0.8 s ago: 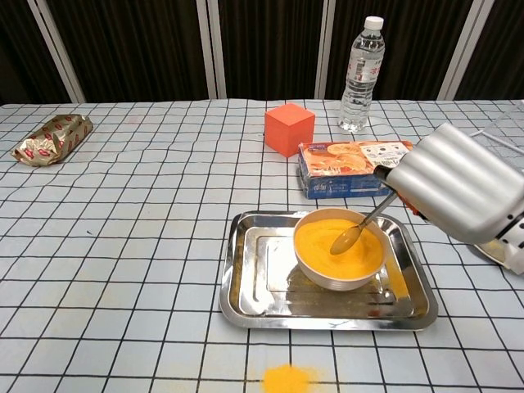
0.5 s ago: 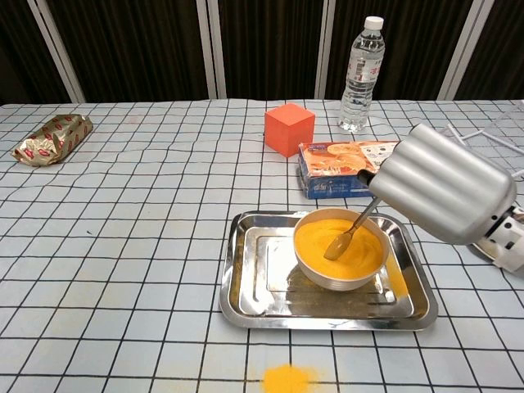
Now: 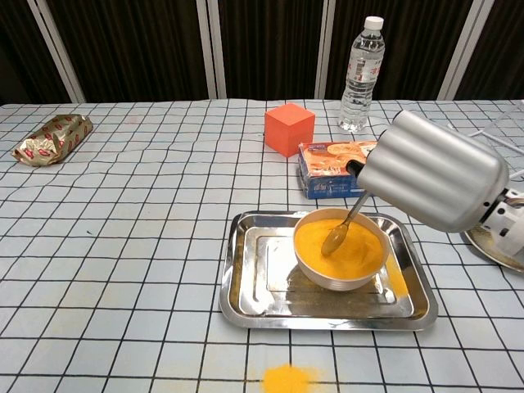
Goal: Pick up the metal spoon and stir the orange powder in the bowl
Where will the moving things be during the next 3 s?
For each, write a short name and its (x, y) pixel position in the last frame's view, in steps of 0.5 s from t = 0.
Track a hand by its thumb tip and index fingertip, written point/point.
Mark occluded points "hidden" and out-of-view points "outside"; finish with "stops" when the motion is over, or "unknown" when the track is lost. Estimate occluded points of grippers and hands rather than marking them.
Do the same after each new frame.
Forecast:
metal spoon: (350, 217) (355, 212) (390, 182) (454, 171) (497, 213) (509, 231) (517, 241)
silver robot hand: (373, 190)/(352, 167) (377, 185)/(356, 163) (424, 153)/(403, 131) (495, 144)/(479, 121) (522, 188)/(518, 165) outside outside

